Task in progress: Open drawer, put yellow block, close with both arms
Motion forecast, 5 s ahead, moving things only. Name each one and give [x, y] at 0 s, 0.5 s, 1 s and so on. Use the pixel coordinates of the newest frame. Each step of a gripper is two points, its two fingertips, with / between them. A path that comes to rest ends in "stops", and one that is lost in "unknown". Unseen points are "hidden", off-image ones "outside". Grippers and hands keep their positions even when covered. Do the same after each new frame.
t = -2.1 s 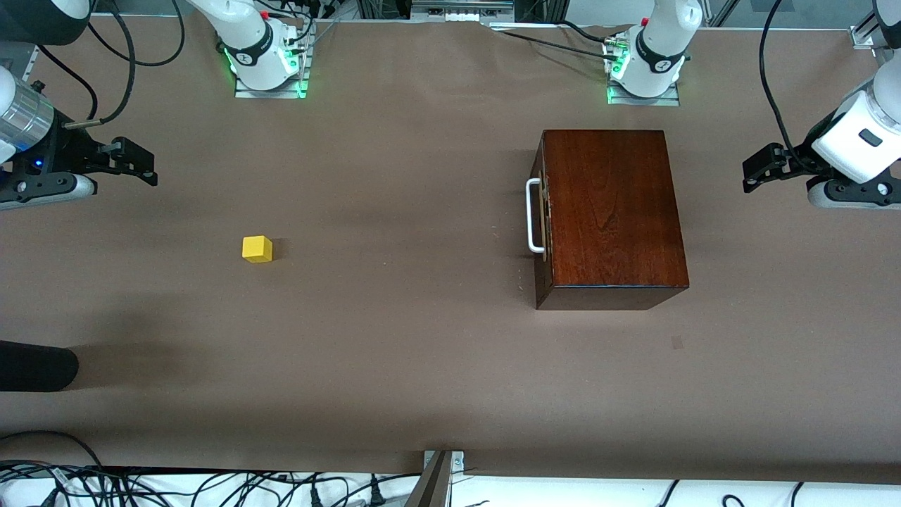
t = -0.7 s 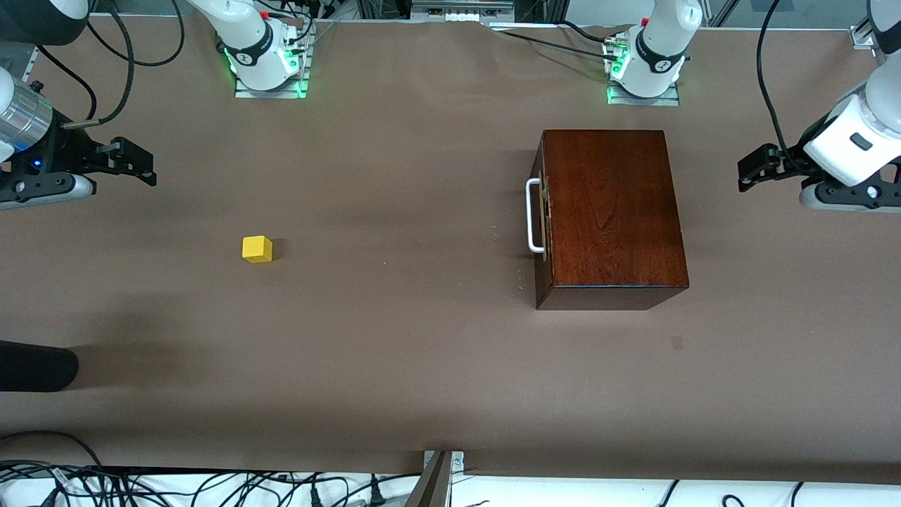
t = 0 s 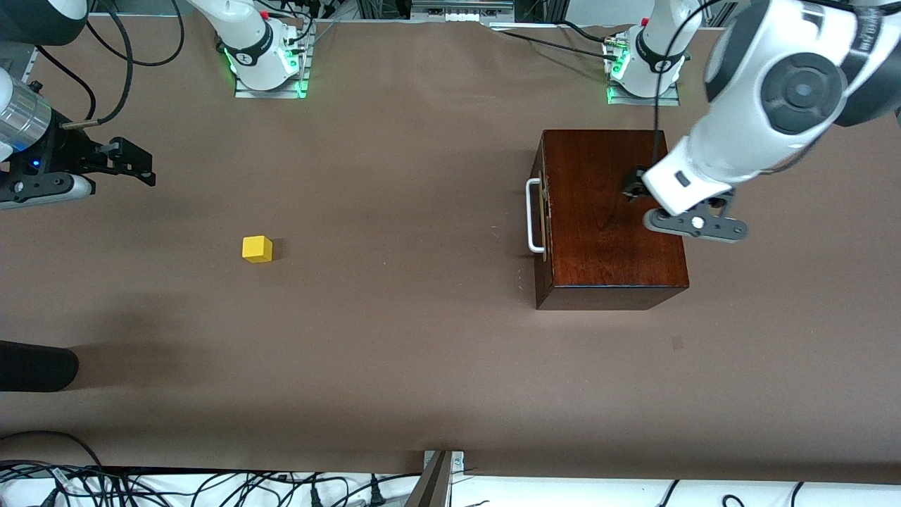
wooden drawer with white handle: [598, 217] [598, 217] [598, 217] [598, 217] [598, 217] [598, 217] [598, 217] [598, 217] [594, 217] [573, 217] [551, 217]
robot's left gripper: [632, 195]/[685, 203] [539, 197]/[588, 201] [486, 211]/[529, 210] [500, 221]/[540, 220] [499, 223]/[538, 221] [498, 225]/[536, 222] [503, 225]/[541, 222] [502, 225]/[540, 222] [498, 224]/[534, 219] [477, 221]/[514, 216] [446, 216]/[484, 211]
robot's right gripper: [96, 189]/[151, 182] [95, 189]/[150, 182] [86, 188]/[141, 183] [96, 190]/[151, 182] [104, 201]/[157, 194] [119, 208]/[171, 200] [172, 241]/[217, 234] [211, 255]/[250, 250] [226, 257]/[263, 252] [244, 255]/[266, 252] [238, 256]/[259, 254]

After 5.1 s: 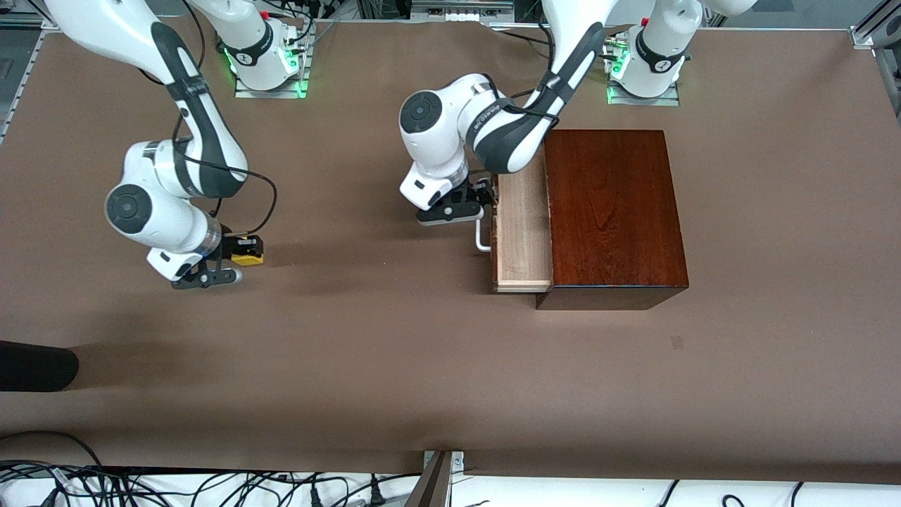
yellow block: [248, 252] [231, 246] [219, 235] [247, 226] [322, 211] [408, 193] [488, 177] [509, 173] [512, 182] [509, 189] [505, 196]
robot's left gripper: [440, 213]/[478, 208] [424, 209]/[464, 205] [459, 194]/[504, 187] [577, 208]/[631, 205] [691, 201]/[752, 205] [773, 201]/[836, 205] [749, 163]/[809, 169] stops
robot's right gripper: [233, 257]/[255, 254] [215, 253]/[239, 249] [204, 239]/[229, 236] [223, 235]/[248, 229] [308, 222]/[330, 207] [419, 209]/[435, 189] [489, 186]/[498, 165] [512, 181]/[517, 161] [517, 190]/[519, 170] [515, 201]/[514, 182] [509, 209]/[508, 190]

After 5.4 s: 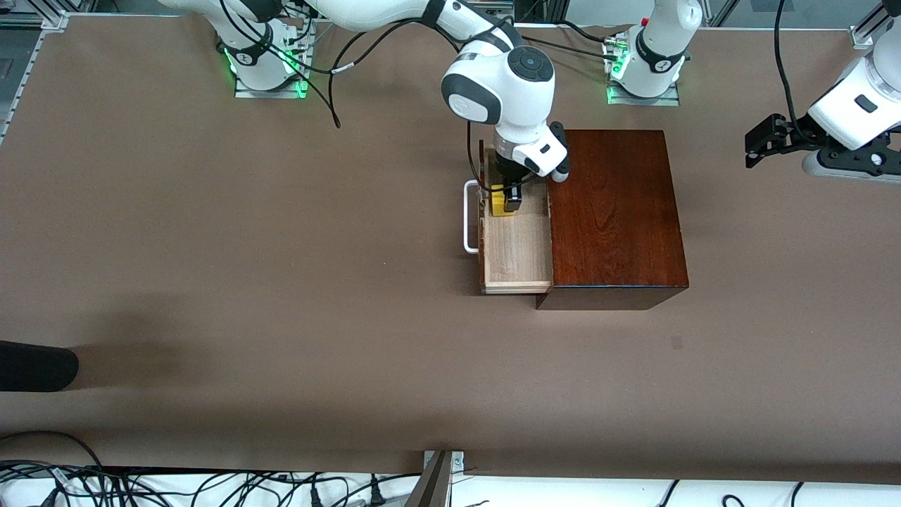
yellow block: [503, 201] [501, 200] [501, 200] [501, 200] [501, 200] [503, 200] [520, 201] [536, 201] [549, 201] hidden hidden
wooden drawer with white handle: [536, 217] [536, 217] [536, 217] [536, 217] [536, 217] [539, 217] [555, 217] [572, 217] [587, 217] [591, 217] [595, 217]
robot's left gripper: [751, 161]/[811, 167] [751, 161]/[811, 167] [746, 162]/[806, 169] [636, 149]/[679, 176] [505, 128]/[534, 166] [439, 144]/[455, 186] [443, 172]/[439, 211] [479, 180]/[473, 218] [536, 191]/[536, 232] [539, 191]/[539, 232] [536, 174]/[538, 219]
robot's right gripper: [508, 210]/[507, 191] [504, 216]/[502, 187] [493, 201]/[498, 163] [372, 211]/[400, 171] [186, 262]/[241, 223] [108, 224]/[166, 203] [121, 205]/[174, 192] [101, 203]/[156, 194] [84, 202]/[141, 194] [91, 198]/[147, 189] [92, 196]/[149, 187]

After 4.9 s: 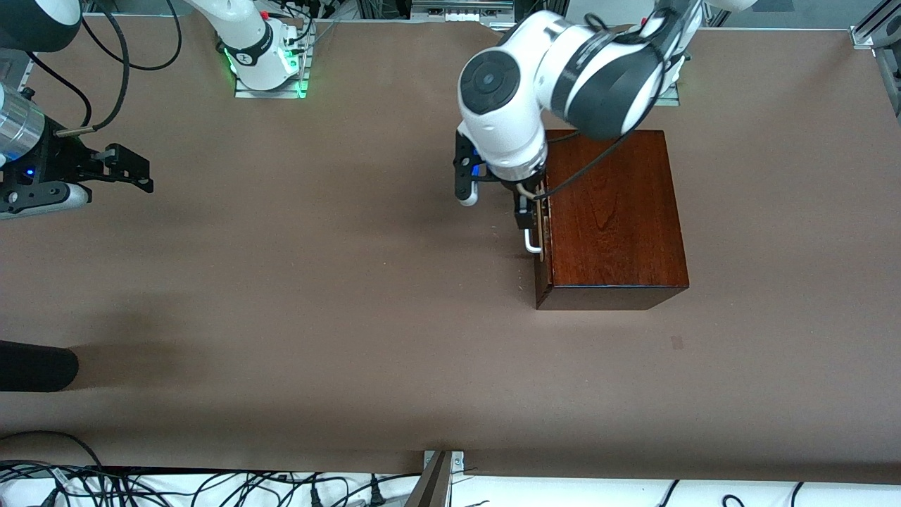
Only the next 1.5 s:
robot's left gripper: [530, 175]/[531, 220] [589, 187]/[607, 234] [683, 226]/[735, 250] [734, 193]/[790, 193]

